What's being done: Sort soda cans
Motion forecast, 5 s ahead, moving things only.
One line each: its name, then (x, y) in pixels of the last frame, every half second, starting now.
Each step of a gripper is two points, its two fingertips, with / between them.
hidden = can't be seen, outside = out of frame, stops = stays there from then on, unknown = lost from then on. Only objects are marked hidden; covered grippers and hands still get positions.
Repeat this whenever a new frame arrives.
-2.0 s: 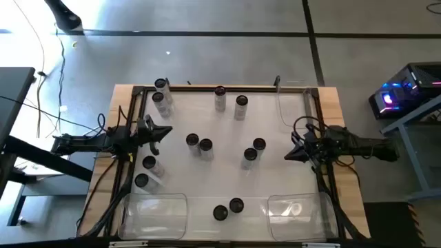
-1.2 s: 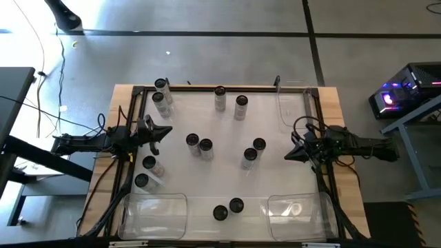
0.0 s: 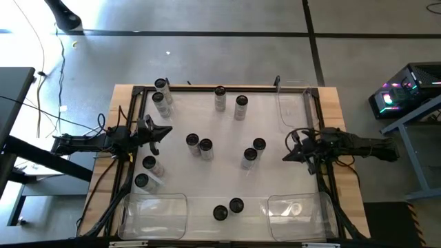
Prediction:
clear jar with black lid: (258, 149) (258, 149) (258, 149) (258, 149) (258, 149) (258, 149) (258, 149) (258, 149) (259, 148) (272, 131) (295, 112)
robot's right gripper: (283, 160)/(283, 160) (280, 138)/(280, 138) (298, 112)/(298, 112) (272, 129)/(274, 120) (261, 146)/(259, 130) (258, 149)/(255, 134) (262, 146)/(260, 130) (260, 154)/(255, 139) (258, 155)/(255, 142) (271, 132)/(274, 121) (294, 105)/(302, 98)

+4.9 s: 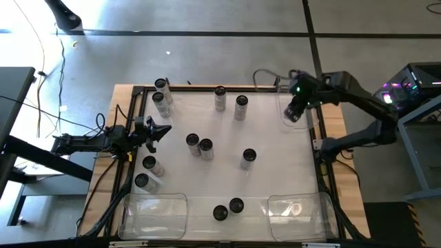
clear jar with black lid: (295, 112) (298, 115) (294, 118) stops
robot's right gripper: (291, 107)/(299, 99) (293, 113)/(300, 107) (290, 120)/(297, 114) (286, 120)/(295, 112) (287, 119)/(297, 110) (278, 103)/(288, 92) (238, 135)/(238, 119) (215, 147)/(216, 132) (203, 150)/(204, 136) (203, 151)/(205, 137) (204, 156)/(204, 142)

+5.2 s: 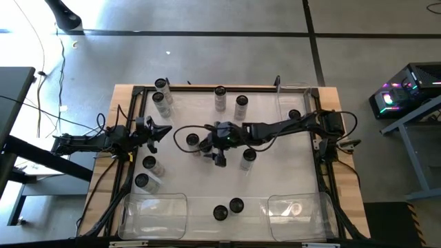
clear jar with black lid: (207, 149) (239, 137) (272, 125) (290, 121) (299, 121) (303, 121) stops
robot's right gripper: (204, 156)/(204, 142) (204, 153)/(204, 142) (247, 110)/(253, 99) (304, 88)/(317, 82) (307, 101)/(318, 98) (302, 113)/(312, 110) (302, 113)/(313, 112) (300, 118)/(312, 115) stops

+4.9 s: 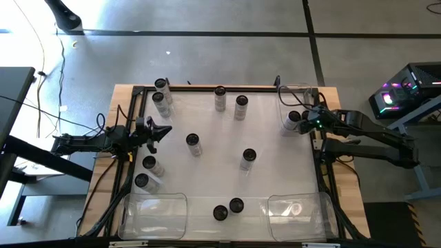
wire cart with red bins: hidden hidden hidden hidden hidden hidden hidden (296, 8) (311, 18) (328, 29) (358, 40)
robot's right gripper: (301, 120)/(313, 116) (294, 107)/(304, 102) (234, 130)/(236, 117) (203, 139)/(202, 125) (189, 148)/(187, 134) (190, 149)/(188, 136) (189, 149)/(187, 135) (187, 148)/(185, 134) (189, 146)/(187, 131) (190, 149)/(188, 134) (192, 144)/(191, 134)

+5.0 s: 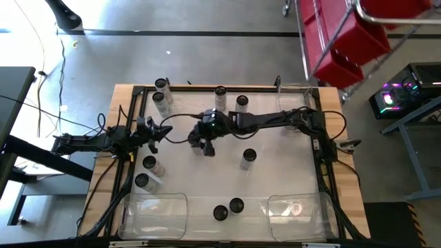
clear jar with black lid: (196, 144) (245, 107) (274, 104) (302, 102) (302, 105) (301, 109) stops
clear jar with black lid: (241, 107) (244, 107) (252, 105) (260, 103) stops
wire cart with red bins: (358, 40) (376, 59) (381, 72) (386, 86) (390, 103) (394, 120) (398, 139) (401, 159) (404, 179) (405, 198) (404, 216)
robot's left gripper: (172, 128)/(172, 128) (173, 130)/(173, 130) (173, 129)/(173, 129) (173, 129)/(173, 129) (173, 129)/(173, 129) (173, 129)/(173, 129) (173, 129)/(173, 129) (173, 129)/(173, 129) (157, 112)/(158, 114) (168, 117)/(169, 124) (144, 142)/(146, 151)
robot's right gripper: (192, 144)/(191, 134) (240, 88)/(246, 79) (280, 83)/(290, 77) (302, 86)/(313, 83) (300, 96)/(311, 94) (296, 101)/(309, 98) (299, 98)/(313, 95) (271, 96)/(281, 87) (253, 118)/(258, 105) (253, 119)/(258, 105) (250, 121)/(255, 107)

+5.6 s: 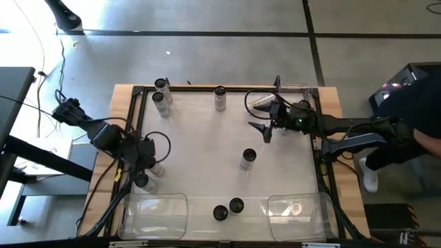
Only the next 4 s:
clear jar with black lid: (153, 166) (153, 166) (153, 166) (153, 166) (153, 166) (166, 158) (199, 136) (225, 125) (225, 125)
robot's left gripper: (146, 156)/(147, 166) (152, 156)/(152, 166) (149, 152)/(152, 167) (149, 155)/(154, 170) (150, 154)/(154, 170) (154, 153)/(157, 164) (194, 127)/(195, 138) (220, 115)/(220, 125) (223, 110)/(223, 124)
robot's right gripper: (248, 122)/(253, 108) (248, 123)/(253, 108) (248, 123)/(253, 109) (248, 123)/(252, 109) (248, 124)/(253, 110) (254, 126)/(257, 111) (258, 124)/(263, 111) (261, 128)/(266, 117) (250, 129)/(255, 117)

